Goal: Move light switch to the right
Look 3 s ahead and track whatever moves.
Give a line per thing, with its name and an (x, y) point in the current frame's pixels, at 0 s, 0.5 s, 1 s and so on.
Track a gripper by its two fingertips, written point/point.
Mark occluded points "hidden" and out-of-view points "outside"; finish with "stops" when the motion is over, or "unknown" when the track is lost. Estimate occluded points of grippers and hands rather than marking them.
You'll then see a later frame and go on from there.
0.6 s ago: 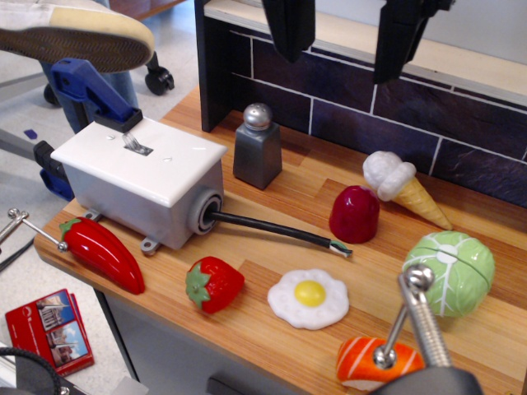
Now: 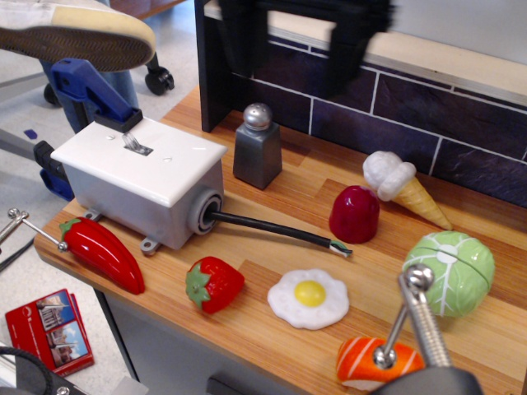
light switch toggle: (132, 142) (132, 142) (132, 142) (132, 142) (132, 142) (139, 145) (144, 147)
black robot gripper: (246, 77)/(333, 96) (145, 80)/(212, 100) (92, 109)/(150, 124) (95, 132)/(149, 147) (97, 155)/(148, 170) (116, 159)/(170, 174) (128, 161)/(183, 177)

